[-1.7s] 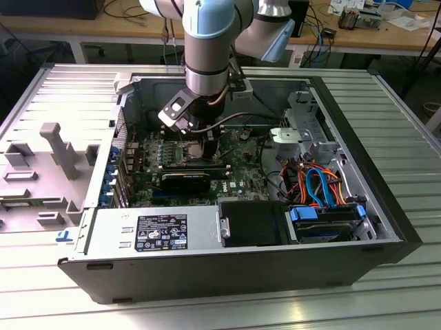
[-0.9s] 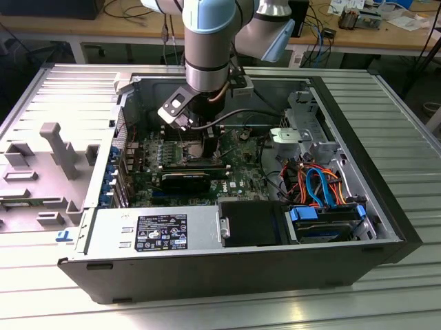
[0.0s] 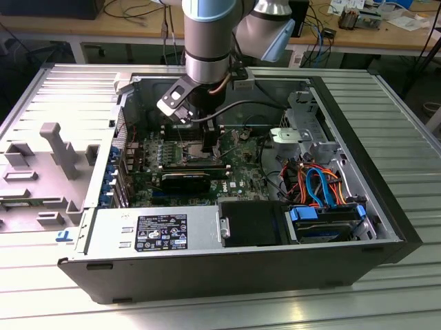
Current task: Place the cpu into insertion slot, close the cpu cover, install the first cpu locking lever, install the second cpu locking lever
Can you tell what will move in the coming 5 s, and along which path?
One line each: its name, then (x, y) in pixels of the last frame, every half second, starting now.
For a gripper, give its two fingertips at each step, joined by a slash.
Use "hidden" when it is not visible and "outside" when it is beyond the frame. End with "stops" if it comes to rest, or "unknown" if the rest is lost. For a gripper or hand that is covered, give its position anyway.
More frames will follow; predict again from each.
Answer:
gripper: (207, 150)/(203, 134) (207, 148)/(203, 132) (207, 148)/(204, 132) (206, 145)/(204, 135) (206, 142)/(205, 139) (205, 142)/(205, 141) (205, 142)/(205, 142) (206, 142)/(206, 142) (212, 143)/(211, 142) (214, 142)/(214, 142) (217, 139)/(217, 138)

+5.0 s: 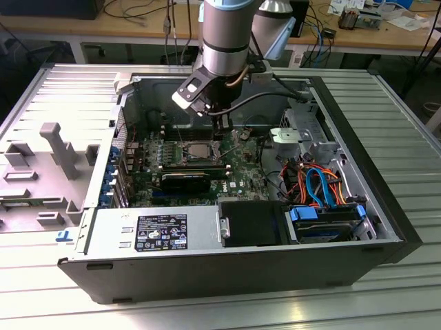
gripper: (217, 139)/(217, 138) (223, 137)/(223, 137) (228, 136)/(228, 136) (232, 135)/(232, 135) (238, 135)/(238, 135) (245, 135)/(245, 135) (249, 135)/(249, 135) (248, 139)/(248, 139) (243, 139)/(243, 138) (241, 139)/(241, 139) (234, 139)/(234, 139)

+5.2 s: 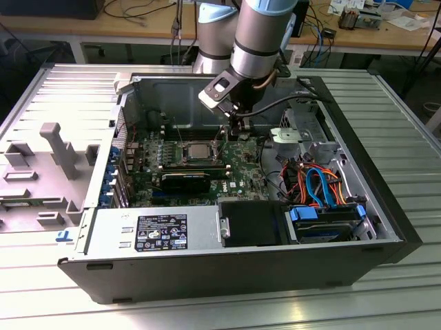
metal CPU socket cover: (220, 142) (219, 141) (218, 141) (216, 141) (215, 141) (214, 141) (212, 141) (209, 142) (207, 143) (206, 144) (204, 146)
gripper: (232, 139)/(232, 138) (228, 139)/(228, 138) (226, 139)/(226, 139) (223, 139)/(223, 139) (222, 139)/(222, 139) (221, 139)/(221, 139) (217, 139)/(217, 139) (211, 140)/(211, 140) (201, 144)/(201, 143) (196, 146)/(196, 146) (193, 148)/(193, 148)

